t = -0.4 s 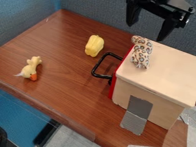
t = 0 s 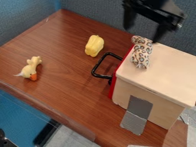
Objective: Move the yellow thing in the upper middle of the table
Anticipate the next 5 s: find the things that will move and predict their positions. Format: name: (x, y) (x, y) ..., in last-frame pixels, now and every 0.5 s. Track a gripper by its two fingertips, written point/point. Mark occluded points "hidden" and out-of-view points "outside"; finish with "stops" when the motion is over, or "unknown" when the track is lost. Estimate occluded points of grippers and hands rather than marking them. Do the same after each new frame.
yellow toy bell pepper: (94, 46) (94, 46) (94, 46) (94, 46) (94, 46) (96, 47) (92, 39) (84, 56) (79, 84) (81, 88) (77, 98)
black robot gripper: (126, 29)/(154, 42) (113, 33)/(138, 44) (100, 36)/(121, 46) (89, 40)/(107, 48) (86, 44)/(103, 52) (86, 49)/(101, 56) (81, 43)/(97, 50) (70, 61)/(90, 69) (64, 89)/(85, 99) (65, 94)/(86, 103) (62, 104)/(83, 112)

